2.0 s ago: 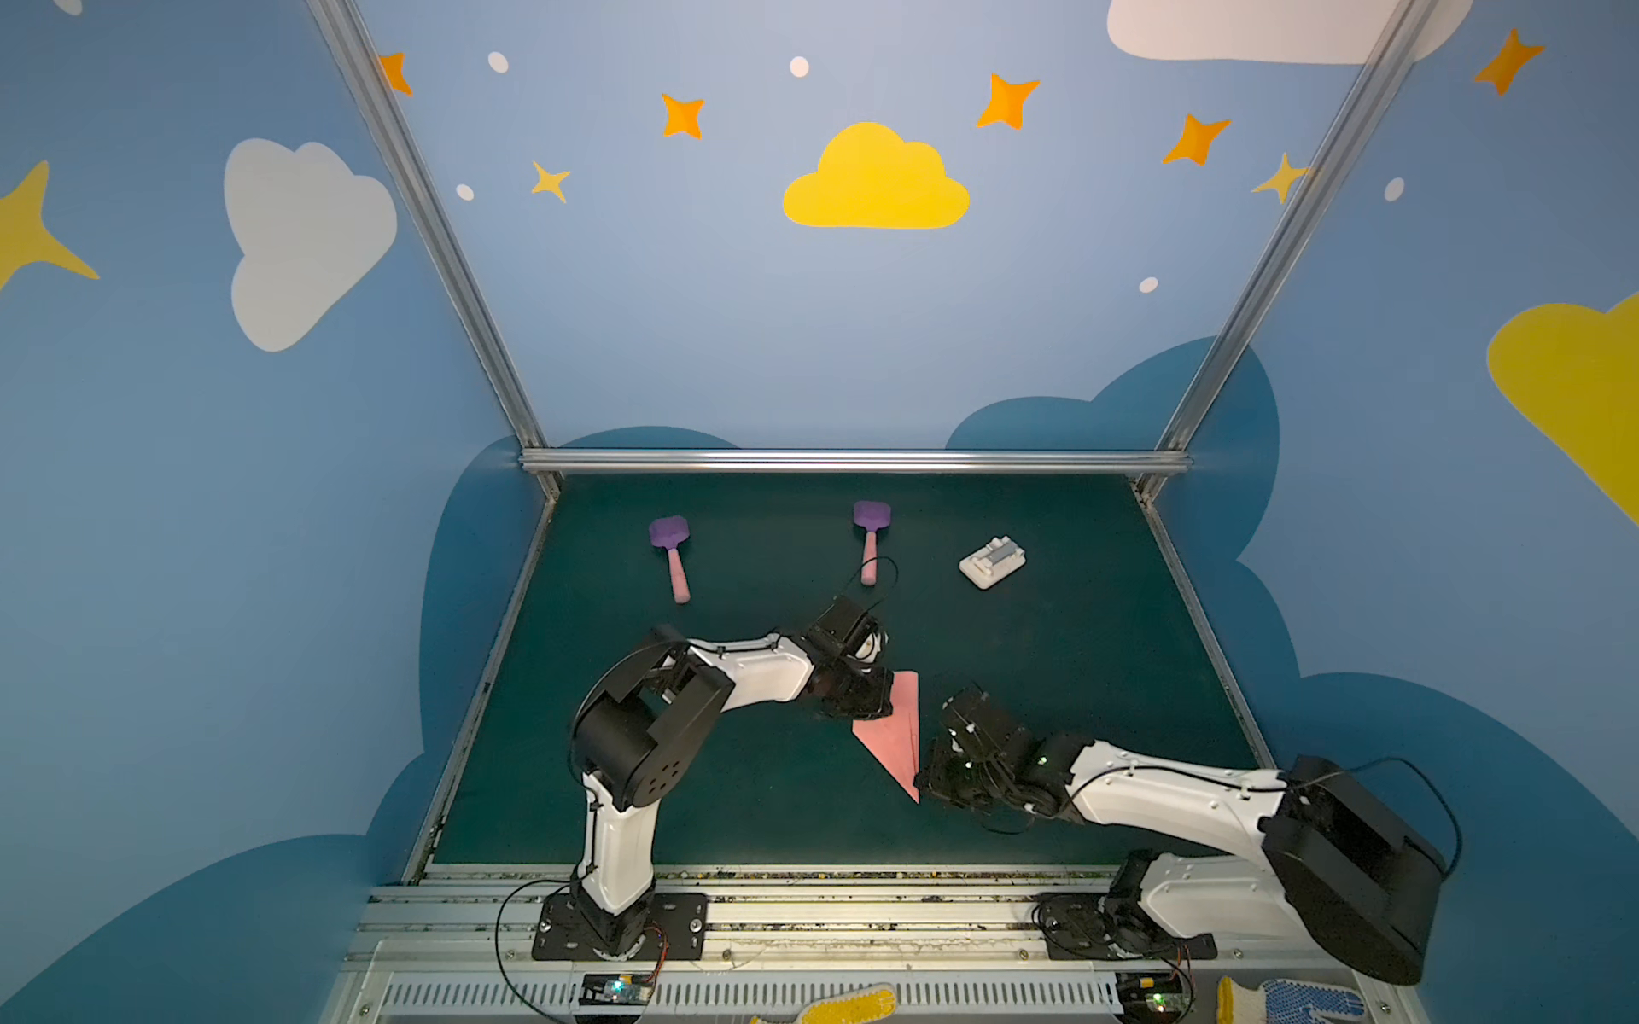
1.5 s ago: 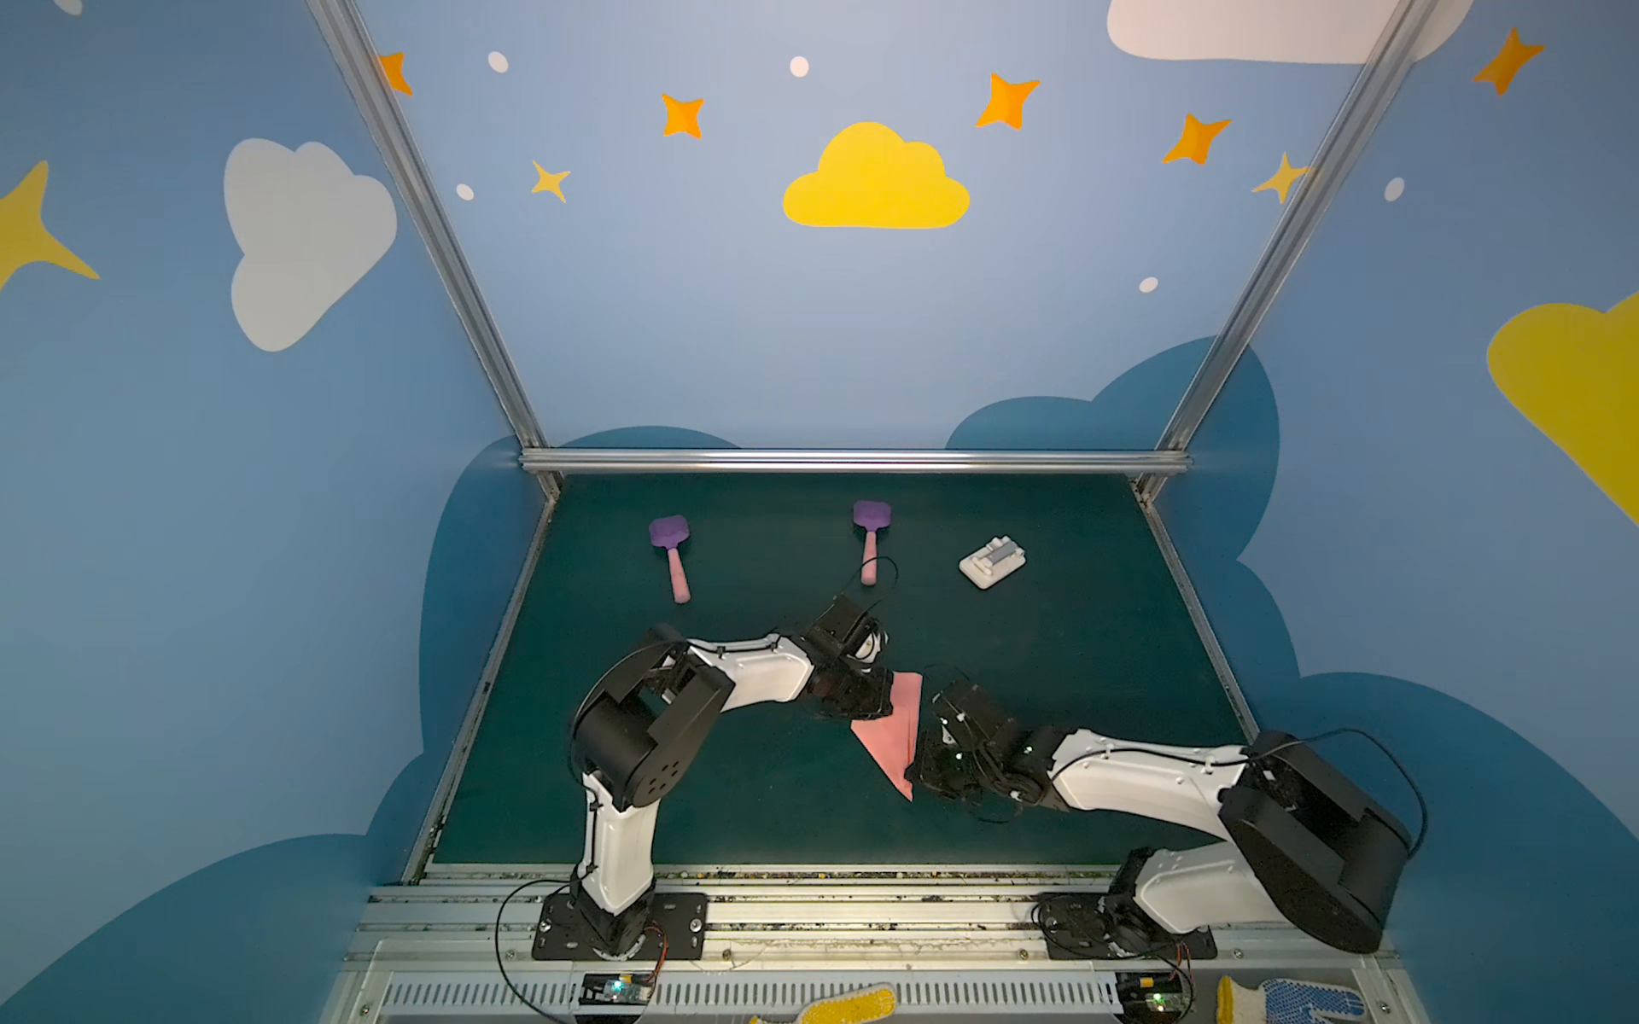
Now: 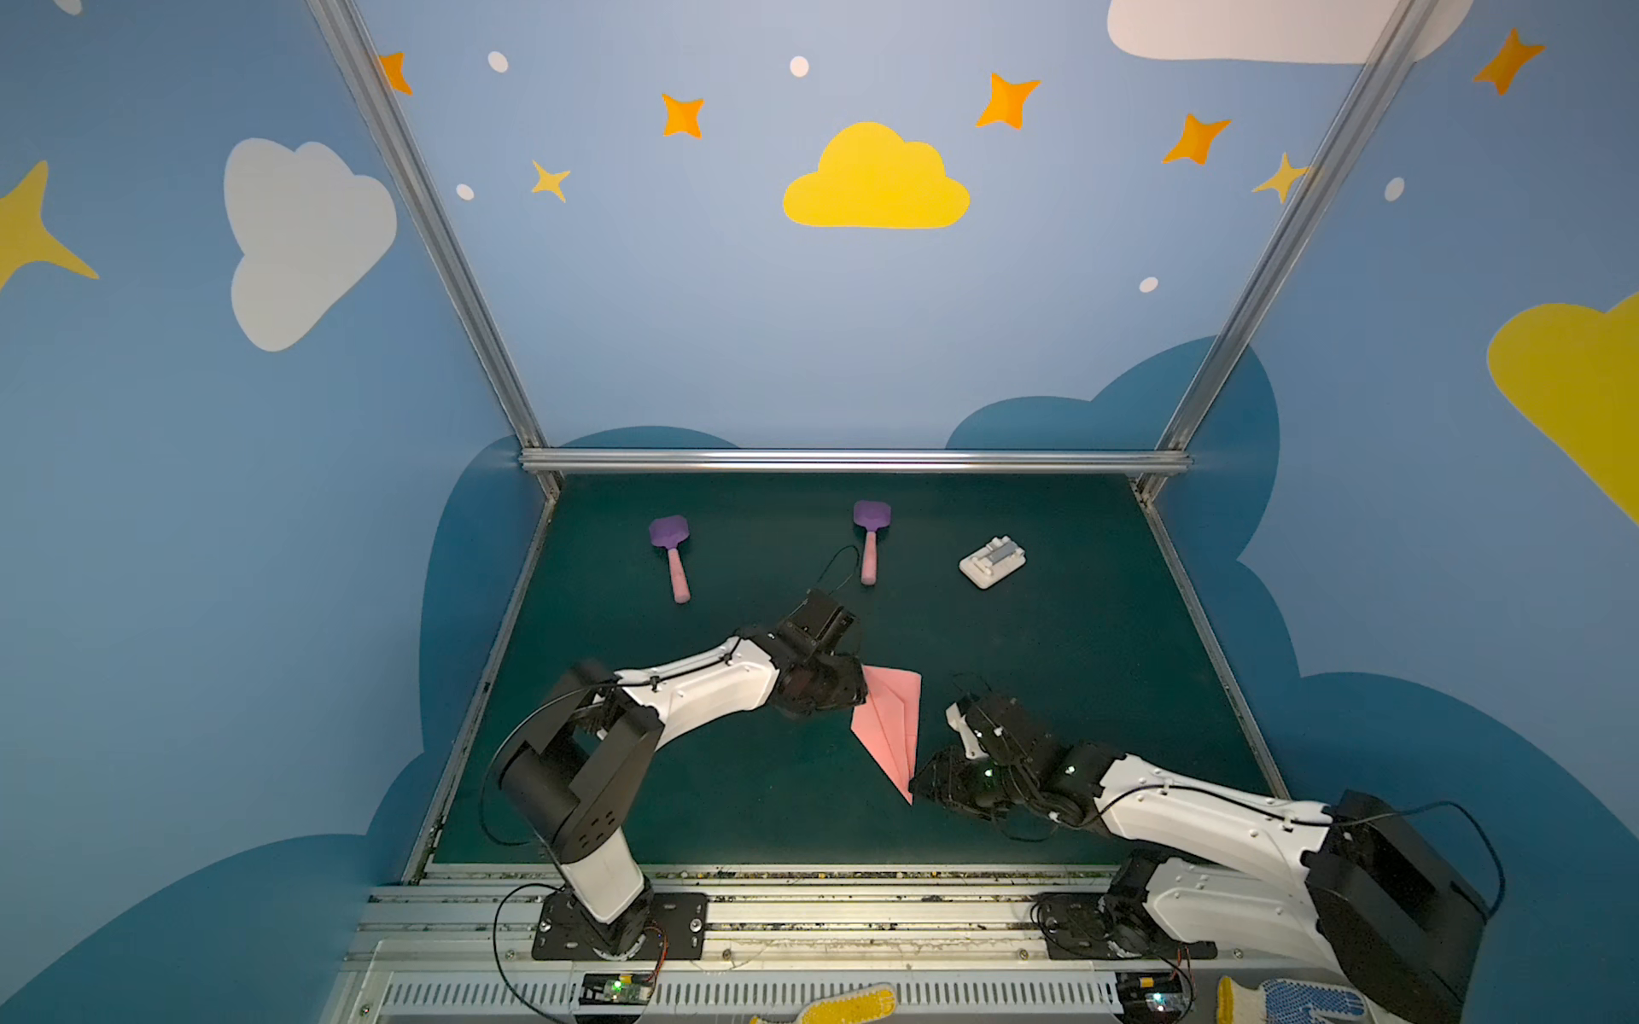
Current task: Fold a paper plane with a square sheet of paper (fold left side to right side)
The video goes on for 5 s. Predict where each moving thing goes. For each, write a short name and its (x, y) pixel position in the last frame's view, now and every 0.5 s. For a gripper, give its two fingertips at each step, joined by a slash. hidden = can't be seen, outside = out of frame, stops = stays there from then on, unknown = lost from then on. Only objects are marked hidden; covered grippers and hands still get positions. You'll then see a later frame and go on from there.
pink folded paper: (889, 722) (895, 724) (922, 735) stops
robot's left gripper: (830, 695)/(867, 692) (851, 718)/(890, 718) (895, 767)/(936, 772) (930, 722)/(930, 722) (932, 742)/(932, 742) stops
robot's right gripper: (911, 786)/(933, 794) (951, 773)/(973, 784) (992, 772)/(1012, 786) (976, 771)/(976, 771) (954, 752)/(954, 753) (950, 750)/(950, 750) (948, 758)/(949, 758) (948, 763)/(948, 763) (961, 781)/(961, 781) (971, 794)/(971, 794) (986, 804)/(986, 804)

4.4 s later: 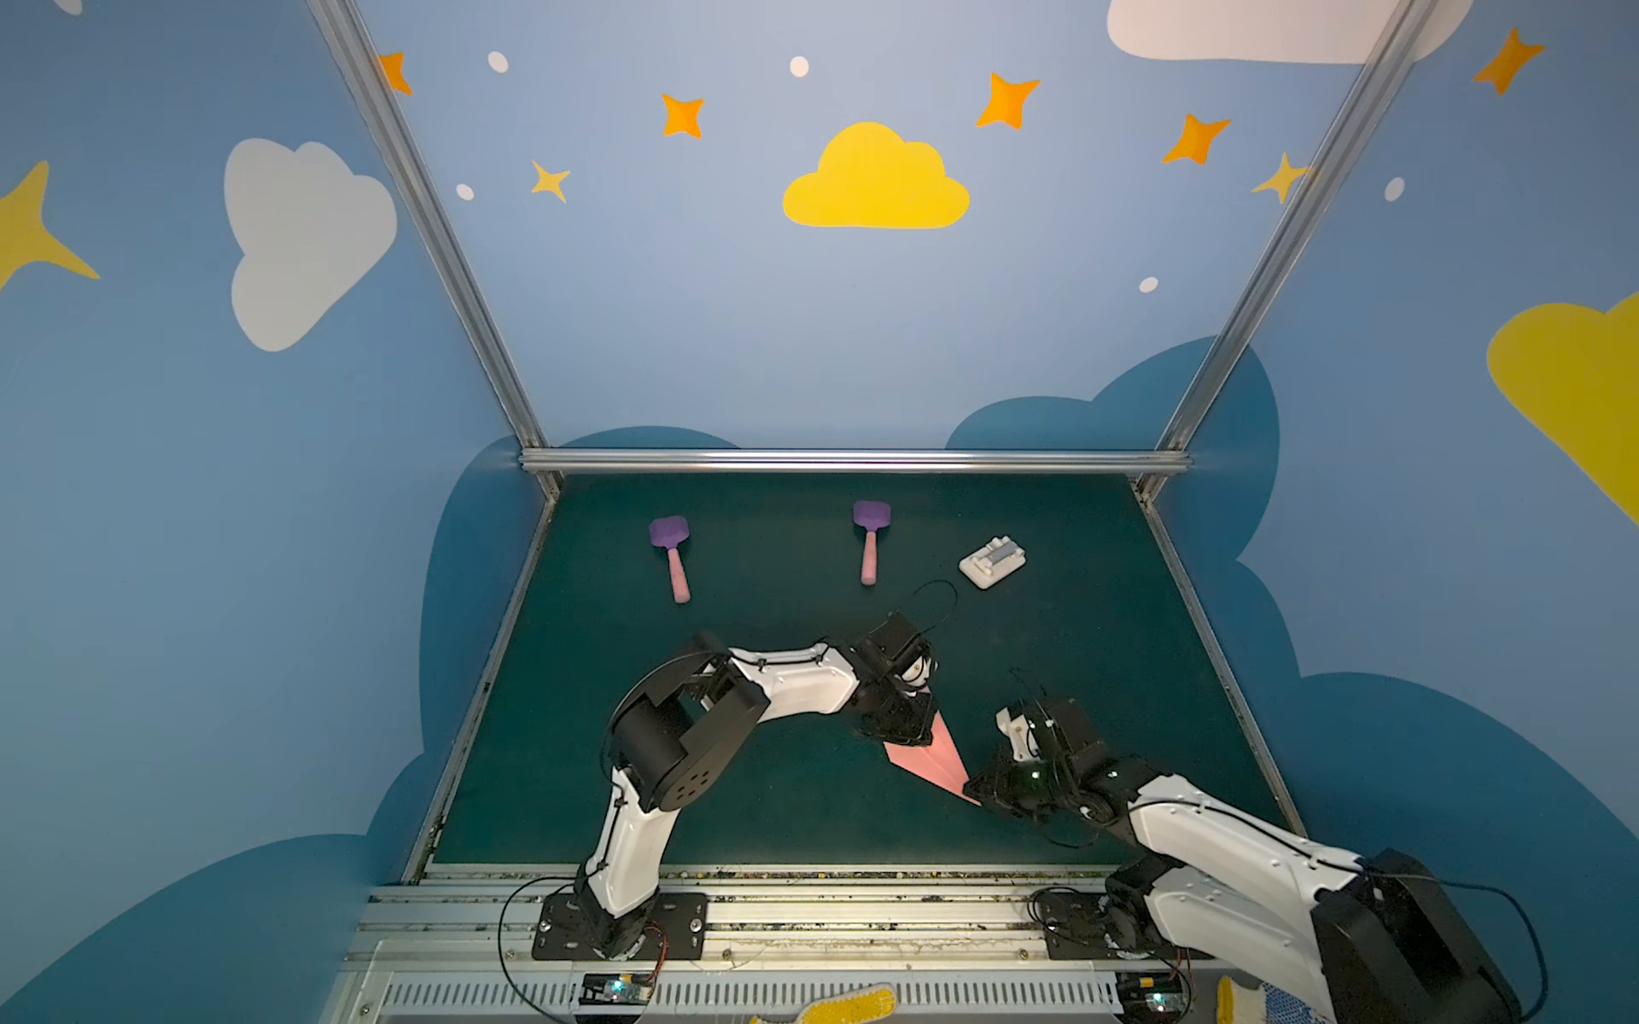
pink folded paper: (919, 735) (919, 735) (919, 735) (919, 735) (919, 735) (919, 735) (919, 735) (919, 735) (930, 730) (998, 684) (995, 703)
robot's left gripper: (928, 739)/(928, 739) (929, 739)/(929, 739) (928, 738)/(928, 738) (928, 739)/(928, 739) (906, 725)/(906, 725) (848, 678)/(848, 678) (833, 680)/(850, 678) (836, 691)/(854, 688) (828, 679)/(847, 676) (747, 655)/(780, 641) (727, 651)/(760, 631)
robot's right gripper: (968, 790)/(968, 790) (981, 801)/(981, 801) (994, 809)/(994, 810) (968, 782)/(968, 782) (957, 779)/(957, 779) (957, 778)/(957, 778) (942, 704)/(962, 715) (924, 720)/(935, 726) (932, 701)/(932, 701) (1001, 659)/(1001, 659) (860, 718)/(893, 701)

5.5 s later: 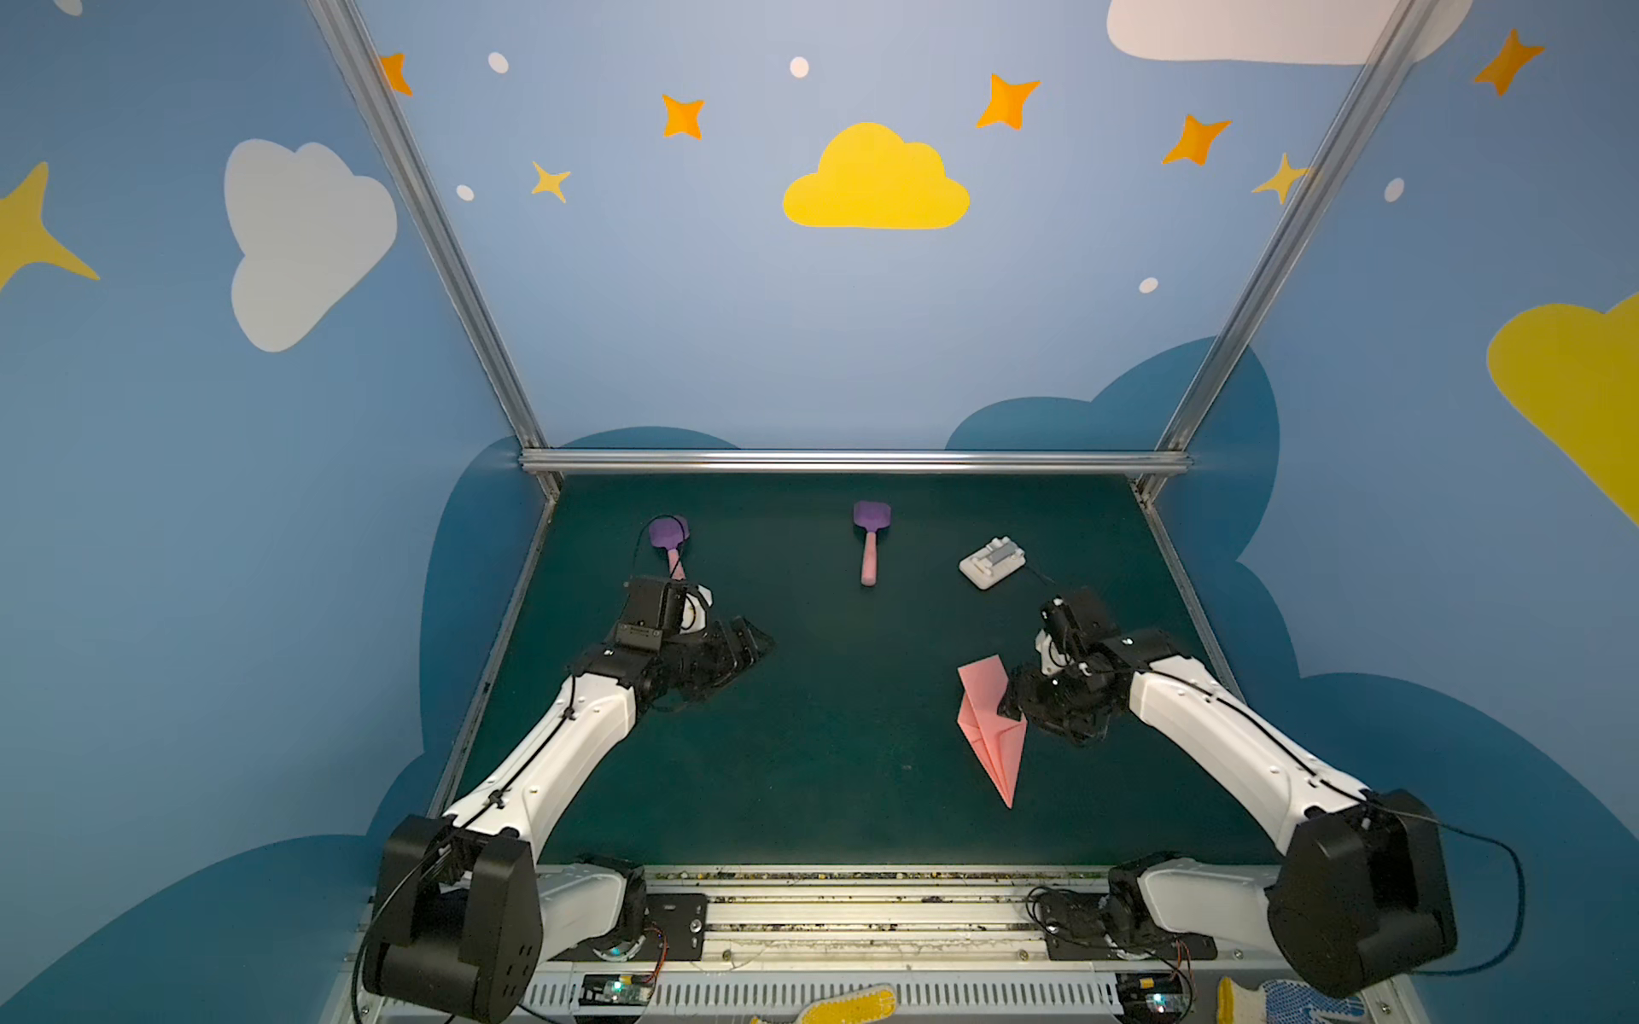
pink folded paper: (991, 724) (978, 715) (961, 705) (949, 698) stops
robot's left gripper: (739, 665)/(775, 645) (757, 673)/(794, 655) (767, 677)/(806, 660) (842, 705)/(862, 701) (948, 722)/(954, 722) (941, 699)/(944, 699) (923, 699)/(925, 699) (920, 702)/(922, 702) (911, 692)/(915, 691) (883, 696)/(905, 699) (889, 728)/(915, 745)
robot's right gripper: (999, 709)/(1036, 723) (977, 745)/(1013, 772) (897, 726)/(932, 749) (961, 685)/(991, 714) (997, 714)/(1020, 749) (990, 710)/(1010, 744) (977, 707)/(996, 738) (961, 699)/(974, 719) (965, 707)/(965, 707) (965, 705)/(965, 705) (967, 722)/(967, 722)

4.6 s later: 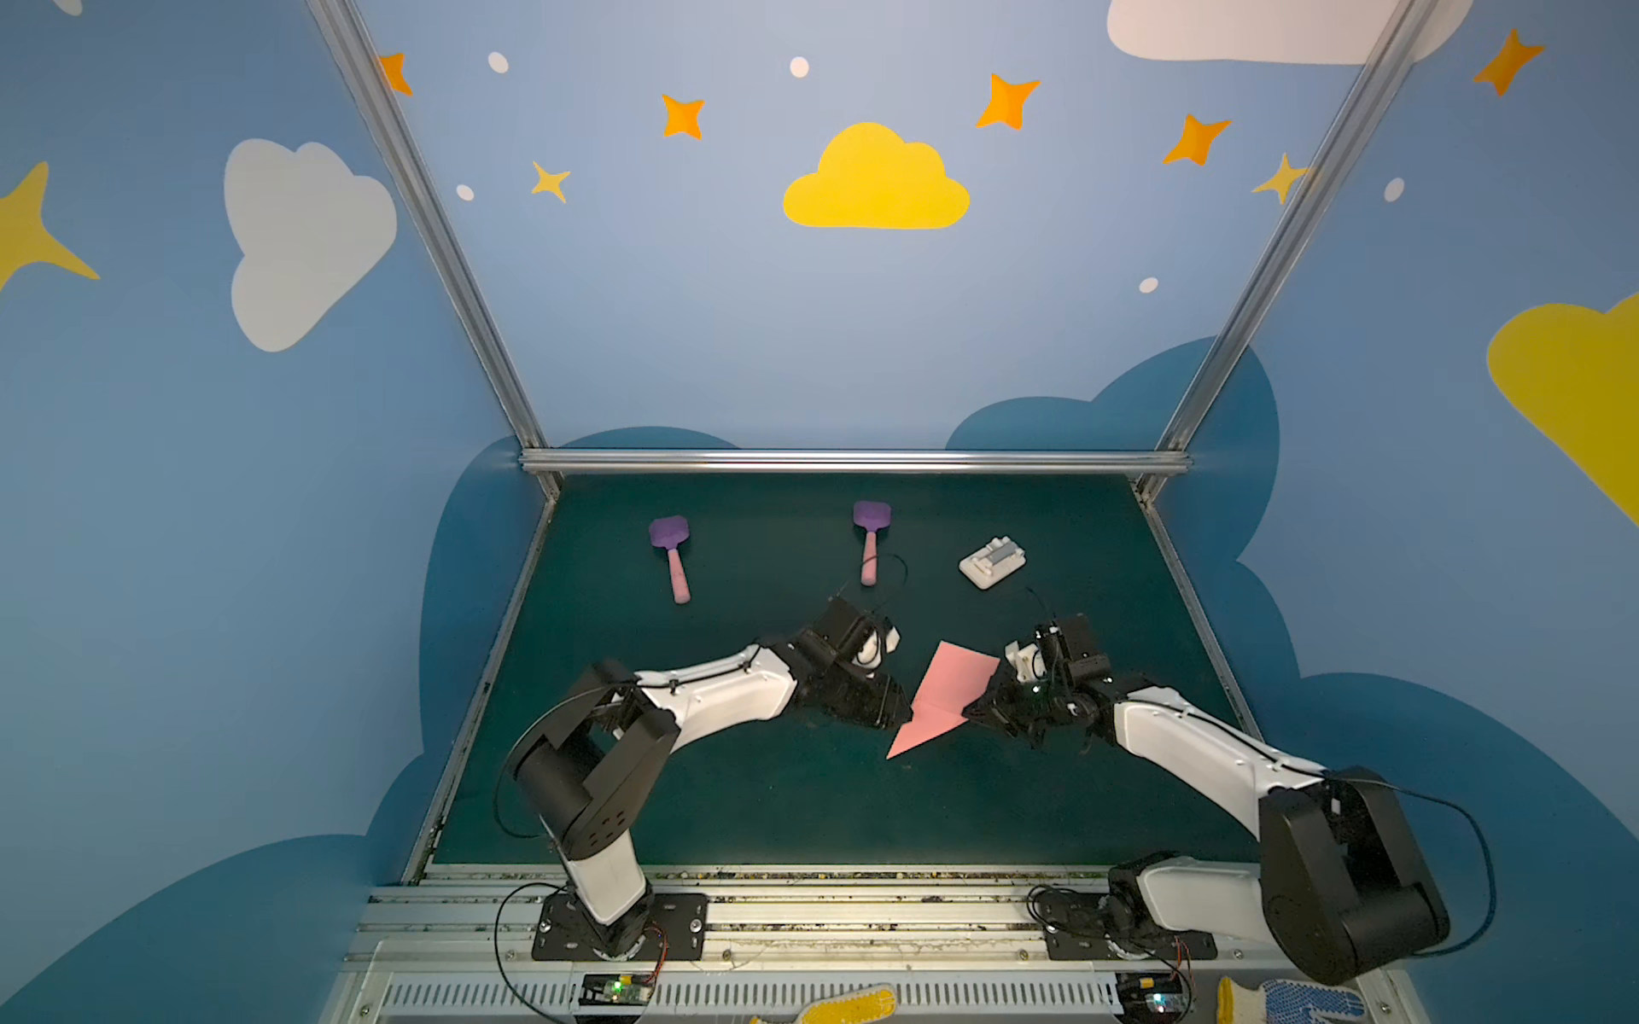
robot's left gripper: (886, 709)/(910, 716) (892, 729)/(919, 748) (914, 727)/(940, 752) (916, 732)/(936, 752) (921, 738)/(927, 745) (930, 743)/(930, 743) (942, 749)/(942, 749) (923, 738)/(923, 738) stops
robot's right gripper: (965, 711)/(965, 711) (965, 720)/(965, 720) (960, 708)/(960, 708) (958, 709)/(958, 709) (958, 708)/(958, 708) (959, 698)/(969, 708) (985, 710)/(999, 725) (981, 730)/(995, 745) (966, 736)/(966, 736) (943, 723)/(943, 723) (934, 715)/(946, 724)

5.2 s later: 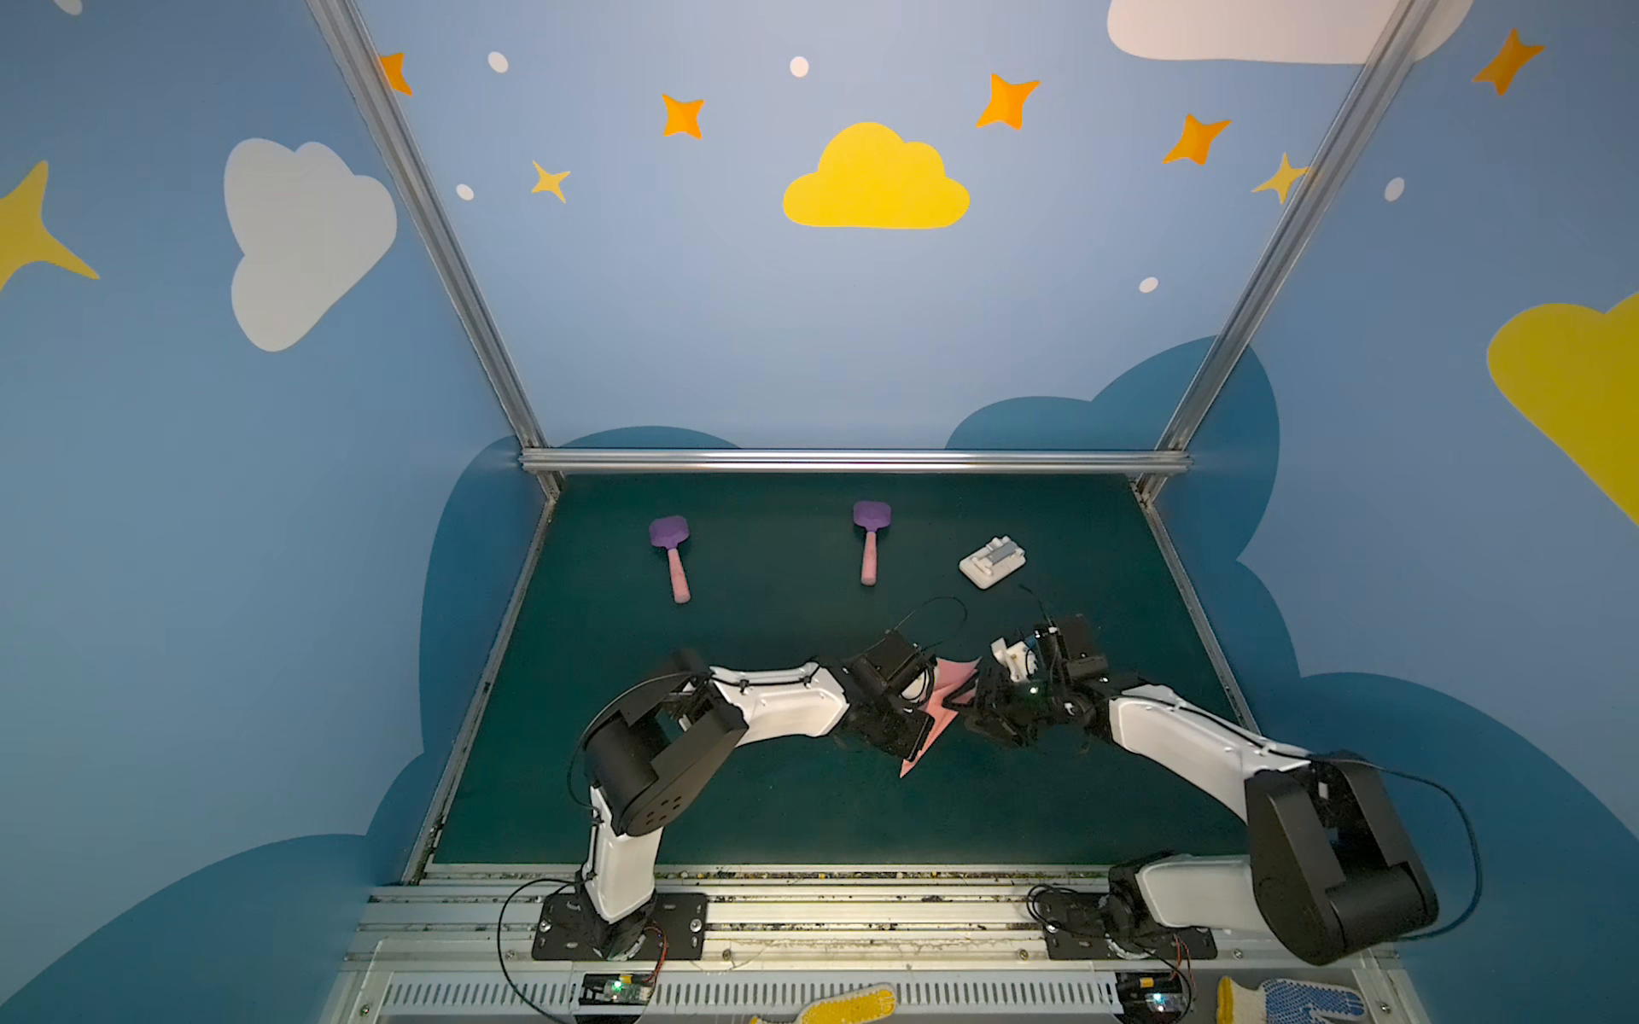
robot's right gripper: (946, 703)/(965, 721) (956, 693)/(976, 720) (952, 690)/(967, 713) (960, 703)/(960, 703) (959, 704)/(959, 704) (959, 705)/(959, 705) (959, 704)/(959, 704) (959, 705)/(959, 705) (959, 707)/(959, 707) (961, 682)/(972, 700) (971, 731)/(976, 736)

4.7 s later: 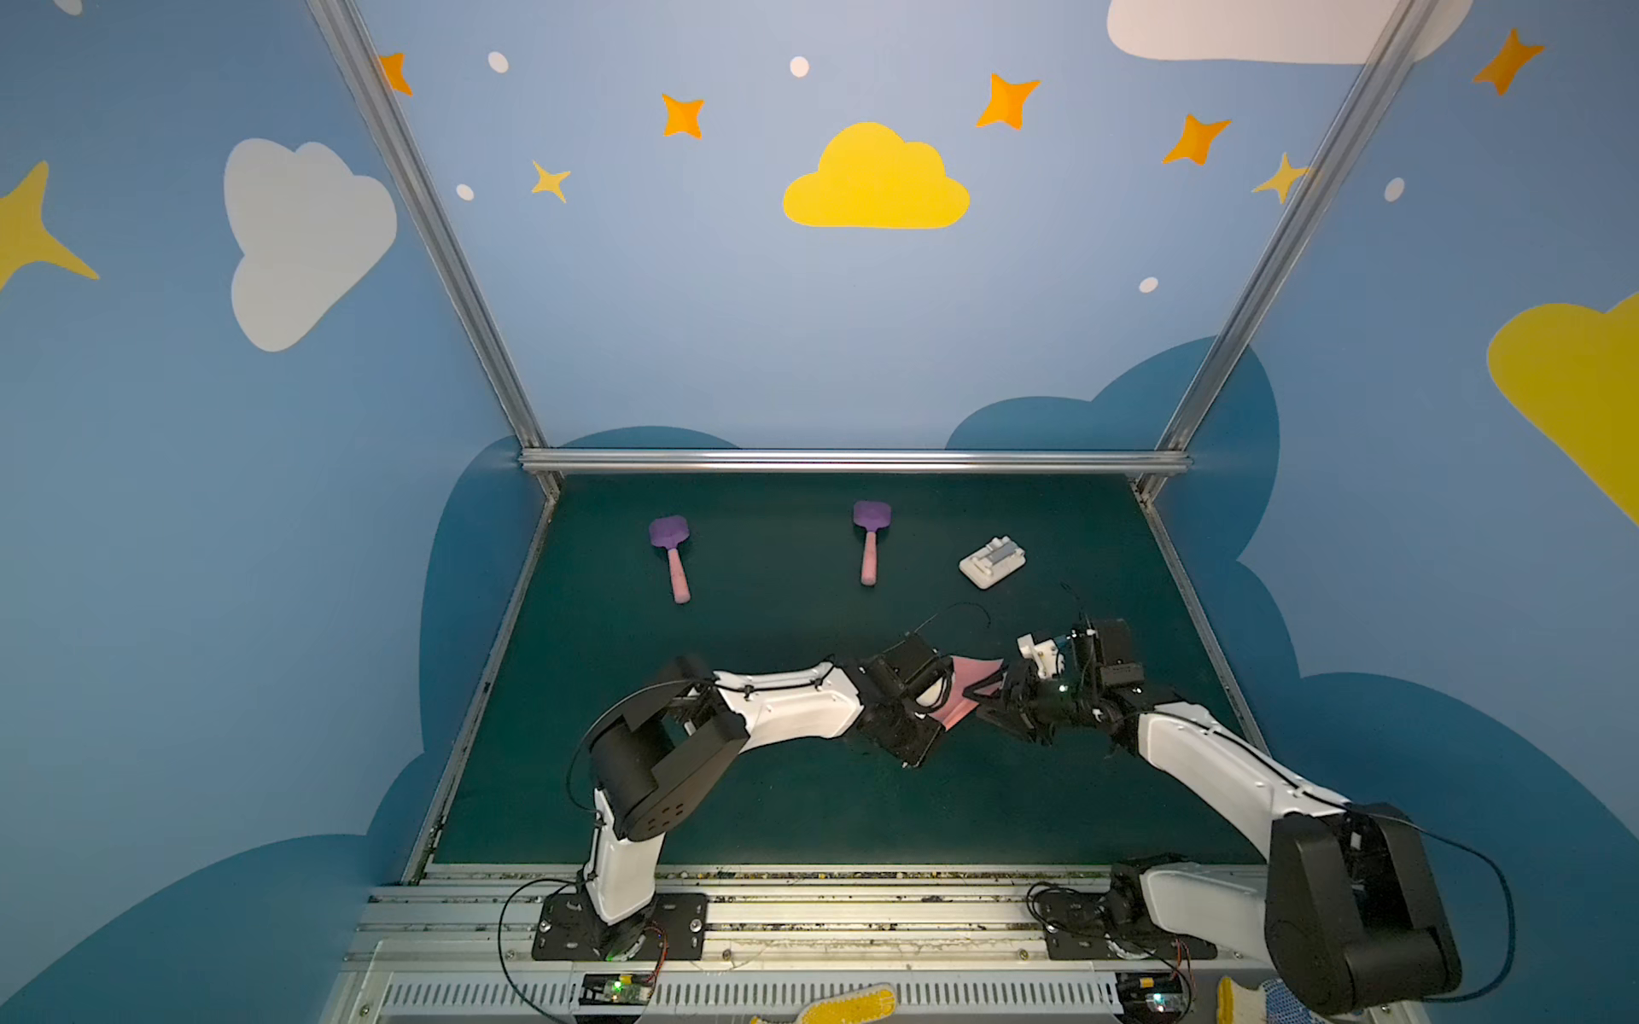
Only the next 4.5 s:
robot's left gripper: (926, 745)/(926, 745) (926, 750)/(926, 750) (925, 749)/(925, 749) (925, 744)/(925, 744) (927, 745)/(927, 745) (928, 745)/(928, 745) (916, 741)/(929, 743) (894, 733)/(923, 741) stops
robot's right gripper: (966, 693)/(977, 709) (967, 740)/(969, 742) (943, 732)/(944, 733) (937, 723)/(937, 723) (932, 717)/(932, 717) stops

